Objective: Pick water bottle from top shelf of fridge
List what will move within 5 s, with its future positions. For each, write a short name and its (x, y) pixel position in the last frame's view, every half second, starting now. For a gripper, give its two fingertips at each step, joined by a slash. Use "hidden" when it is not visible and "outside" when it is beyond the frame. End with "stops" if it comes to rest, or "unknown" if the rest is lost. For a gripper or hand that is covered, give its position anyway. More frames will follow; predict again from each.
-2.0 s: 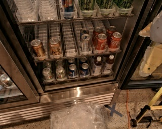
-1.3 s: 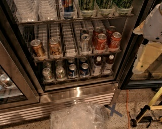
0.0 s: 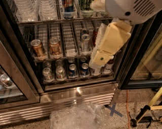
robot gripper with yellow fingers: (93, 67)/(91, 6) (85, 66)/(86, 5) (76, 64)/(81, 4) (70, 63)/(77, 4) (69, 64)/(76, 4) (36, 61)/(56, 11) (6, 49)/(37, 15) (9, 49)/(37, 18) (4, 50)/(24, 20) (0, 54)/(9, 24) (0, 60)/(4, 30)

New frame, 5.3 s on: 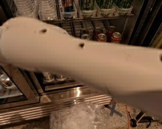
robot gripper with yellow fingers: (0, 64)/(0, 34) (0, 73)/(0, 38) (0, 73)/(0, 38) (0, 68)/(11, 36) (0, 61)/(43, 38) (12, 49)/(57, 37) (12, 39)/(60, 31) (7, 29)/(56, 24) (6, 22)/(53, 20) (6, 17)/(51, 16) (6, 11)/(45, 11)

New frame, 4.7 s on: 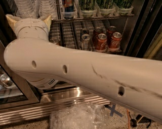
robot gripper with yellow fingers: (7, 15)/(50, 15) (3, 10)/(43, 9) (2, 5)/(40, 4) (3, 2)/(38, 1) (6, 0)/(38, 0) (4, 0)/(37, 0) (6, 0)/(38, 0) (9, 0)/(38, 0) (14, 0)/(33, 0) stops

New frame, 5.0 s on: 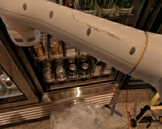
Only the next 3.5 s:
clear plastic water bottle: hidden hidden hidden hidden (19, 14) (26, 26) (29, 34) (27, 38)
robot gripper with yellow fingers: (15, 0)/(32, 0) (11, 0)/(30, 0) (8, 0)/(28, 0) (7, 4)/(28, 3) (8, 15)/(30, 13) (14, 26)/(36, 24) (16, 35)/(39, 32) (13, 38)/(37, 36)

